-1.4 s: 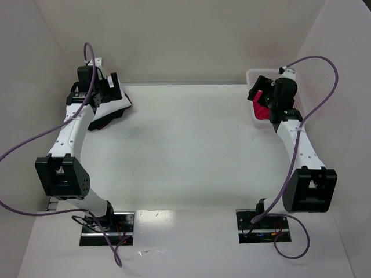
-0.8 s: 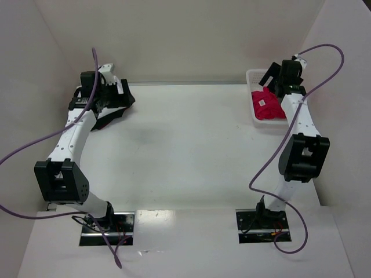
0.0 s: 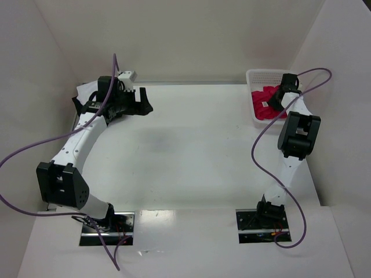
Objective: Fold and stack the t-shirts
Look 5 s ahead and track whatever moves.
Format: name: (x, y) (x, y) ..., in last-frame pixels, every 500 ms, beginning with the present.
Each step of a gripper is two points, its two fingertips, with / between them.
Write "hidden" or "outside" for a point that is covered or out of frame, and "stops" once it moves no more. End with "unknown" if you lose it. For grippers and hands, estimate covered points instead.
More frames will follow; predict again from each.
red t-shirt: (270, 104) (271, 97) (231, 89) (213, 105) (189, 93) (187, 107) (186, 131) (194, 126) (174, 123) (161, 135) (180, 145)
robot's left gripper: (136, 107)/(152, 109) (150, 109)/(163, 112) (180, 97)/(190, 108) (195, 84)/(195, 84) (139, 67)/(139, 67) (119, 88)/(119, 88) (110, 91)/(110, 91) (138, 86)/(138, 86) (135, 83)/(135, 83) (90, 69)/(90, 69) (180, 78)/(195, 82)
robot's right gripper: (271, 105)/(274, 108) (276, 80)/(276, 80) (253, 32)/(253, 32) (225, 66)/(225, 66) (235, 54)/(235, 54) (242, 62)/(242, 62) (225, 98)/(225, 98) (226, 91)/(226, 91) (223, 94)/(223, 94) (193, 108)/(193, 108) (206, 142)/(224, 144)

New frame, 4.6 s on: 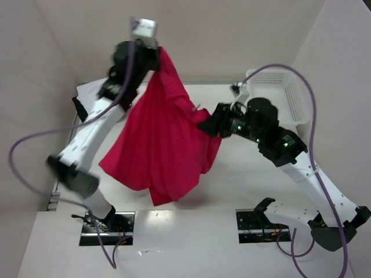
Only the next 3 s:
red t-shirt: (164, 137) (185, 148) (186, 148) (186, 148) (186, 148) (186, 148) (183, 147)
robot's left gripper: (160, 49)/(160, 49) (171, 70)/(188, 74) (136, 112)/(155, 113) (139, 152)/(155, 149) (137, 159)/(150, 153) (143, 156)/(148, 154) (136, 133)/(136, 133)
robot's right gripper: (197, 127)/(206, 126) (213, 118)/(232, 120) (201, 114)/(221, 115) (199, 116)/(218, 117) (199, 116)/(218, 119) (199, 116)/(218, 119) (195, 116)/(214, 119)

